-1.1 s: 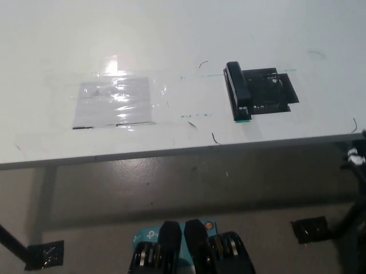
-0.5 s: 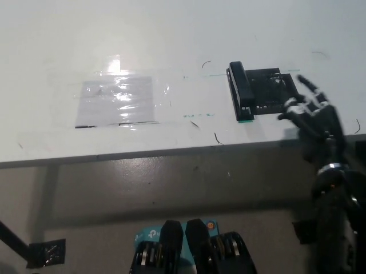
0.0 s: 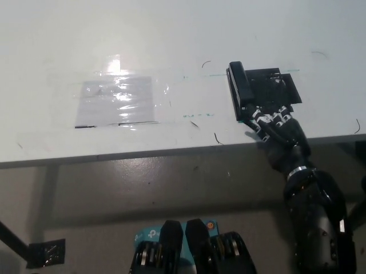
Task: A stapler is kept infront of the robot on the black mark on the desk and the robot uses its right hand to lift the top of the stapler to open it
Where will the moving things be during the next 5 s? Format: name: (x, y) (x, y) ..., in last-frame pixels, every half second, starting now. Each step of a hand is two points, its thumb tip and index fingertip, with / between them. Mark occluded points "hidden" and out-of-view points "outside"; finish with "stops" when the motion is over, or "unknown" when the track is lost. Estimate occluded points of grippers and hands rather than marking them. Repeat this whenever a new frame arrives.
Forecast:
black stapler: (240, 91) (240, 91) (240, 91) (240, 91) (240, 91) (240, 91) (240, 91) (240, 91) (240, 91) (241, 90) (243, 84)
right robot hand: (249, 107)/(259, 107) (245, 106)/(258, 109) (240, 105)/(248, 109) (229, 88)/(240, 97) (230, 45)/(240, 55) (241, 41)/(252, 52) (205, 102)/(222, 110) (213, 111)/(231, 118) (222, 104)/(239, 111) (222, 86)/(240, 91) (227, 52)/(246, 58)

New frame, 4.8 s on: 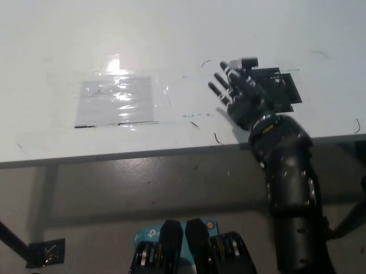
black stapler: (242, 87) (245, 79) (241, 74) (238, 68) (241, 68) (244, 72) (242, 81) (239, 88) stops
right robot hand: (223, 64)/(241, 67) (234, 35)/(253, 44) (233, 27)/(249, 31) (221, 11)/(240, 15) (227, 13)/(247, 18) (241, 29)/(255, 29) (249, 61)/(256, 53) (246, 89)/(255, 85) (267, 102)/(280, 98) (309, 111)/(324, 107) (340, 123)/(355, 122)

